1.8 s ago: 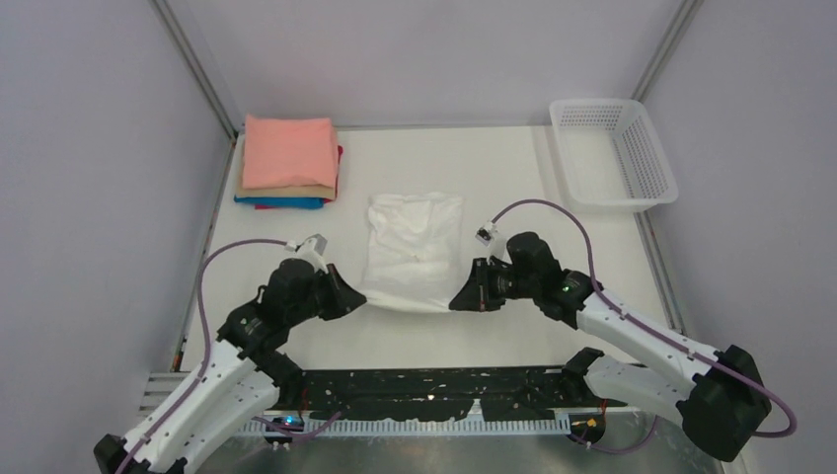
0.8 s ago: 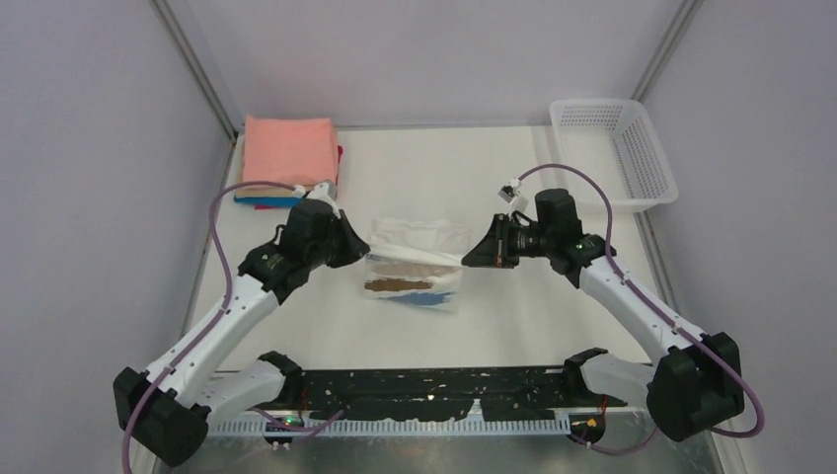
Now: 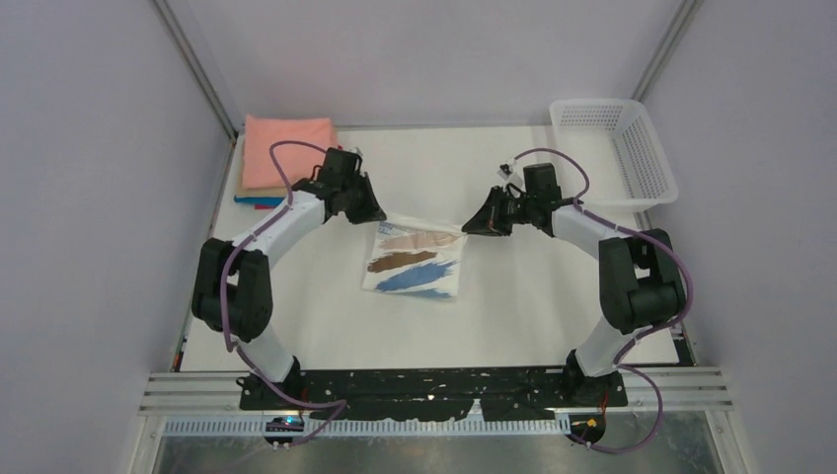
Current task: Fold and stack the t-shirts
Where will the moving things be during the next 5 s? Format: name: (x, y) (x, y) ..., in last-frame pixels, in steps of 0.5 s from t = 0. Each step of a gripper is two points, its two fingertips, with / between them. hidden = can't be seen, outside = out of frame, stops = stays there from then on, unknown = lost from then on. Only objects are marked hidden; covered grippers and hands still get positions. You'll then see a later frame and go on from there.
white t-shirt with brushstroke print: (416, 258) (421, 254) (421, 254) (420, 255) (420, 255) (421, 254) (424, 251) (424, 249) (423, 249) (415, 242) (388, 212)
robot's left gripper: (382, 216)/(383, 216) (383, 217)/(395, 212) (380, 224)/(410, 213) (393, 255)/(421, 242) (385, 250)/(414, 238) (394, 212)/(423, 201) (387, 220)/(415, 207) (358, 219)/(391, 208) (374, 254)/(398, 246) (393, 246)/(395, 245) (364, 189)/(366, 189)
robot's right gripper: (464, 229)/(465, 229) (469, 223)/(472, 225) (452, 212)/(477, 218) (428, 264)/(449, 272) (445, 258)/(468, 264) (435, 216)/(458, 223) (437, 211)/(459, 221) (511, 196)/(539, 208) (531, 215)/(563, 227) (539, 217)/(572, 230) (541, 216)/(574, 229)

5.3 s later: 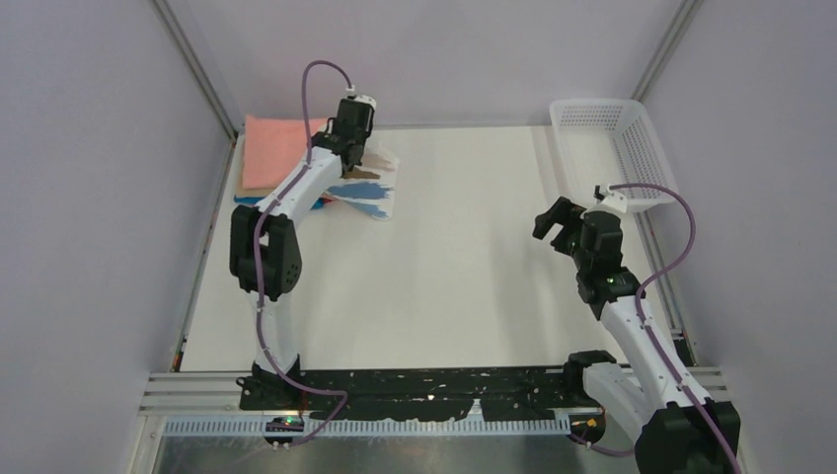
white t-shirt with brushstroke print: (362, 181) (336, 141) (317, 126) (306, 133) (291, 141) (284, 145) stops
robot's left gripper: (341, 154)/(342, 154) (315, 116)/(316, 116) (296, 104)/(298, 104) (286, 114)/(287, 115) (258, 130)/(259, 130) (246, 143)/(258, 143) (210, 124)/(247, 110) (255, 111)/(285, 104) (252, 129)/(282, 119) (251, 118)/(278, 99) (301, 159)/(337, 146)

